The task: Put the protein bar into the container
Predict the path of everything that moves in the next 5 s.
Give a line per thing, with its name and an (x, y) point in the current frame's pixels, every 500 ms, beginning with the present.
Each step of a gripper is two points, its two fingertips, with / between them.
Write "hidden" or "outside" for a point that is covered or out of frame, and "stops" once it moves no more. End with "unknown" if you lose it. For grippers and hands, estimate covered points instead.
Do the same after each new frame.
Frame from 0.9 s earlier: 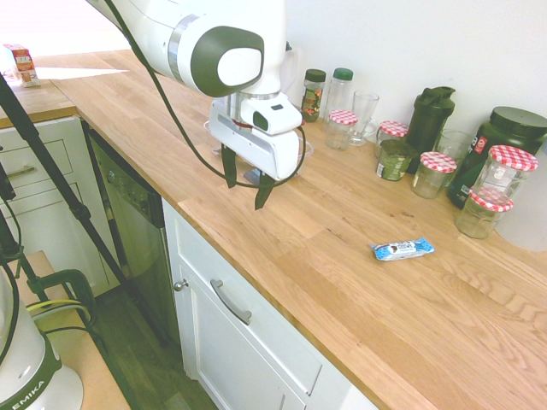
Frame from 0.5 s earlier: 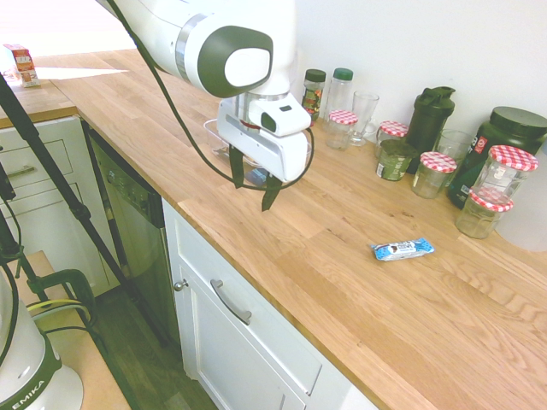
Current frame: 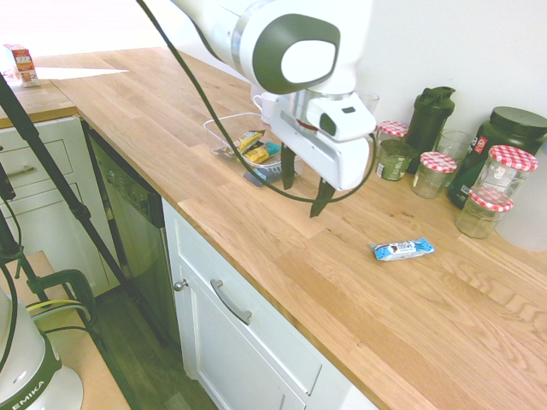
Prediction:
blue and white protein bar: (403, 249) (403, 249) (403, 249) (403, 249) (403, 249) (403, 251) (394, 232) (371, 195) (314, 146) (267, 118) (264, 129)
gripper: (313, 214)/(288, 188) (363, 232)/(338, 205) (388, 258)/(363, 229) (405, 267)/(379, 236) (407, 268)/(382, 239) (403, 265)/(386, 246) (396, 256)/(390, 249) (365, 205)/(362, 201) (299, 145)/(295, 143) (259, 122)/(257, 121) (258, 134)/(256, 132)

